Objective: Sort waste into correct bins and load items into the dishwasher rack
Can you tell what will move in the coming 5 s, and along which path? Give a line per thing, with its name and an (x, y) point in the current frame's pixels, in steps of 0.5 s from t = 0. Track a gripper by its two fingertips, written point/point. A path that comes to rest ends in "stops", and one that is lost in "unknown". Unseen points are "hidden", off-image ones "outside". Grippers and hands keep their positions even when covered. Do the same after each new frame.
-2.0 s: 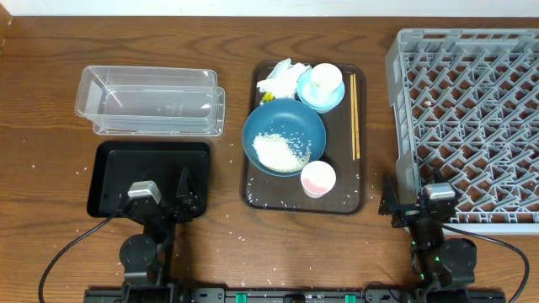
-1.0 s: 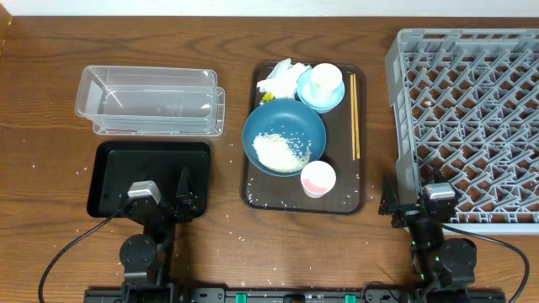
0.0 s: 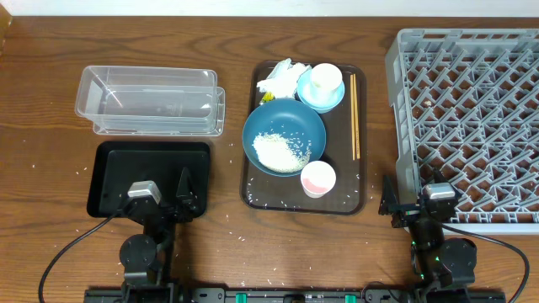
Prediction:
robot's right gripper: (385, 176)/(431, 170) (385, 176)/(431, 170) (377, 178)/(420, 169) (395, 168)/(433, 155) (387, 138)/(427, 125) (320, 118)/(360, 100) (300, 151)/(333, 134) (297, 184)/(317, 173) (301, 186)/(315, 180) (294, 186)/(308, 181) (303, 188)/(311, 185)

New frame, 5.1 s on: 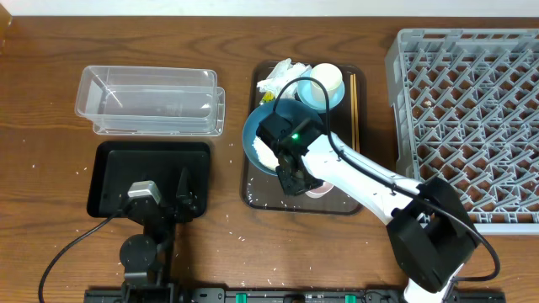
pink cup: (318, 179) (331, 161) (376, 103) (448, 90) (520, 77) (521, 86) (514, 96) (518, 106) (520, 117) (520, 132) (520, 137)
robot's right gripper: (305, 188)/(311, 185) (310, 181)/(310, 181) (365, 104)/(365, 104) (511, 49)/(511, 49) outside (532, 80)/(532, 80) (521, 90)/(521, 90) (531, 106)/(531, 107) outside outside (460, 72)/(482, 86)

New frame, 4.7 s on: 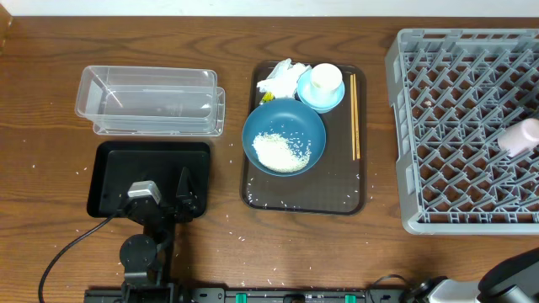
white cup: (325, 82) (325, 82) (325, 82) (325, 82) (325, 82) (325, 82) (325, 82) (355, 48) (448, 40) (520, 38) (514, 57)
robot's right gripper: outside (406, 76)/(433, 84) (344, 54)/(375, 53) (302, 74)/(323, 70) (303, 90)/(320, 85) (307, 86)/(318, 83) (314, 85)/(314, 85) (347, 44)/(347, 44) (514, 10)/(514, 10) (535, 25)/(535, 25) (531, 50)/(531, 50)

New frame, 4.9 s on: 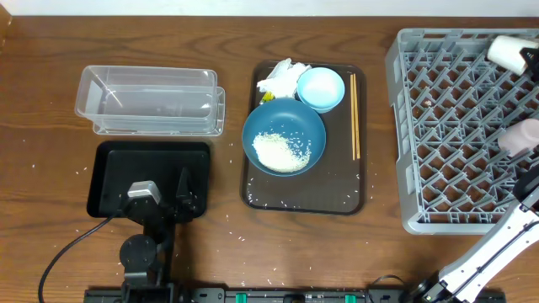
white cup: (512, 55) (522, 69) (531, 82) (530, 92) stops
robot's right gripper: (529, 44)/(529, 44) outside outside outside outside outside outside (507, 29)/(529, 56) (382, 68)/(411, 74) (354, 100)/(363, 101) (351, 112)/(360, 113)

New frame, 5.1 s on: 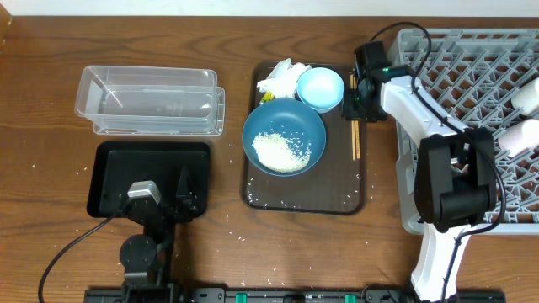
wooden chopstick: (353, 117) (353, 117) (353, 117) (353, 117) (353, 117) (351, 117) (373, 90) (426, 63) (441, 70) (425, 89) (412, 105)
robot's right gripper: (351, 114)/(360, 115) (348, 117)/(356, 117) (348, 116)/(356, 116) (347, 115)/(355, 115) (347, 118)/(356, 117) (350, 119)/(351, 119) (359, 108)/(359, 108) (449, 59)/(449, 59) (434, 73)/(434, 73) (404, 79)/(436, 84) (374, 85)/(404, 86)

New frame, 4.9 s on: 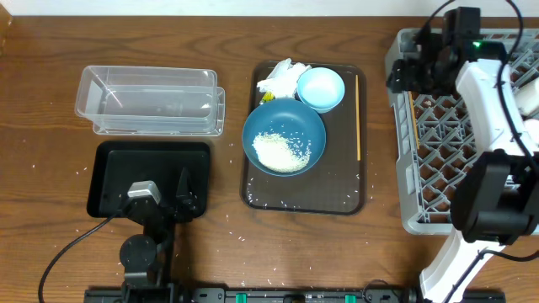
wooden chopstick: (358, 118) (358, 118) (358, 118) (357, 118) (355, 119) (362, 117) (383, 111) (404, 105) (413, 106) stops
robot's right gripper: (384, 83)/(415, 86) (351, 89)/(373, 88) (354, 102)/(365, 103) (348, 112)/(359, 112) (353, 112)/(353, 112) (369, 94)/(369, 94) (433, 62)/(433, 62) (420, 73)/(429, 74) (394, 71)/(415, 75) (332, 63)/(352, 63) (293, 86)/(314, 86)

